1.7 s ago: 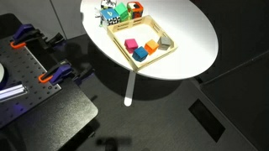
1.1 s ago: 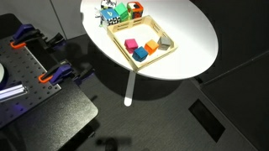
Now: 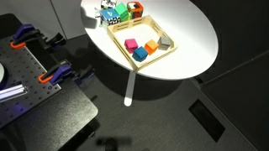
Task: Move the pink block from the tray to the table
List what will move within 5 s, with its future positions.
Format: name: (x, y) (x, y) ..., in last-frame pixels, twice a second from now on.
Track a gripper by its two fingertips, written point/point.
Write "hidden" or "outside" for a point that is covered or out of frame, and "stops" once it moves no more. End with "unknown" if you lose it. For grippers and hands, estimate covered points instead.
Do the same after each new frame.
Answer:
black robot gripper: outside outside outside (118, 15)/(108, 1) (126, 18)/(115, 3) (126, 21)/(116, 7) (128, 27)/(118, 13) (133, 39)/(124, 25) (136, 45)/(129, 32) (136, 47)/(129, 35) (136, 48)/(129, 38)

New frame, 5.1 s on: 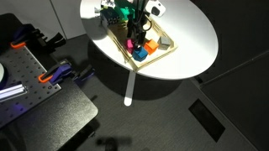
pink block: (131, 46) (131, 45) (132, 41) (133, 38) (133, 29) (133, 20) (133, 18) (129, 16) (122, 10) (116, 3) (114, 1)
black robot gripper: (136, 48)/(129, 38) (135, 48)/(130, 41) (135, 44)/(131, 37) (136, 39)/(132, 33) (136, 29)/(132, 24) (136, 20)/(132, 14) (136, 18)/(131, 12) (132, 15)/(128, 10) (126, 9)/(121, 4) (120, 1)/(115, 0) outside

